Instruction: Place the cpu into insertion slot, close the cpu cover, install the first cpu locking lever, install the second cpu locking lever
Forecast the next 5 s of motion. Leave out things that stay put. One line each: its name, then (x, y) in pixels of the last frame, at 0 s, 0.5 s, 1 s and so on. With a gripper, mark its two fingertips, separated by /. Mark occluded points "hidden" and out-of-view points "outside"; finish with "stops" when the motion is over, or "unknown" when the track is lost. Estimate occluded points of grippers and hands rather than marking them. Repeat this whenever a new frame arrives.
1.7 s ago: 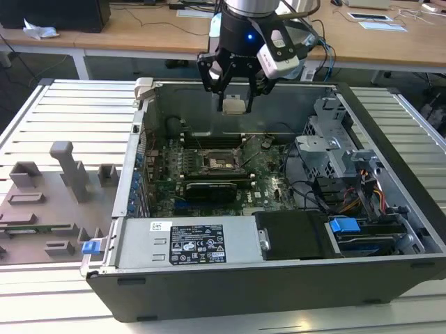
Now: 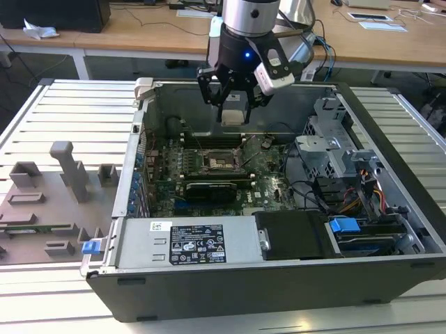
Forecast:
silver square CPU: (233, 118) (233, 120) (232, 123) (231, 125) (231, 128) (231, 130) (230, 133) (230, 137) (228, 140) (226, 142) (224, 143)
gripper: (244, 122)/(221, 121) (244, 124)/(221, 123) (243, 126)/(221, 126) (243, 129)/(220, 129) (242, 132)/(220, 131) (242, 134)/(220, 134) (242, 137)/(220, 136) (241, 140)/(220, 139) (239, 144)/(218, 143) (236, 145)/(215, 145) (235, 147)/(214, 147)

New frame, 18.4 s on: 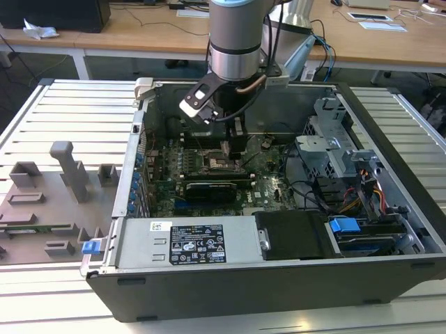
silver square CPU: (233, 148) (233, 148) (233, 148) (233, 148) (233, 148) (232, 148) (230, 148) (223, 148) (217, 148) (211, 148) (208, 150)
gripper: (235, 159)/(231, 144) (234, 159)/(232, 144) (234, 159)/(232, 144) (233, 159)/(233, 144) (234, 159)/(232, 144) (235, 159)/(231, 144) (232, 159)/(228, 144) (226, 159)/(223, 144) (218, 159)/(215, 144) (212, 159)/(209, 144) (209, 161)/(207, 146)

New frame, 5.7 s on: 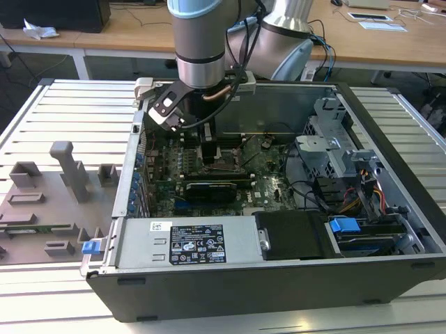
silver square CPU: (208, 152) (213, 155) (216, 157) (219, 158) stops
gripper: (209, 163)/(207, 148) (213, 163)/(211, 148) (218, 166)/(215, 151) (219, 168)/(217, 154) (221, 169)/(219, 154) (221, 169)/(219, 154) (221, 169)/(220, 155) (221, 170)/(219, 155) (221, 170)/(219, 155) (221, 169)/(219, 152) (221, 162)/(220, 148)

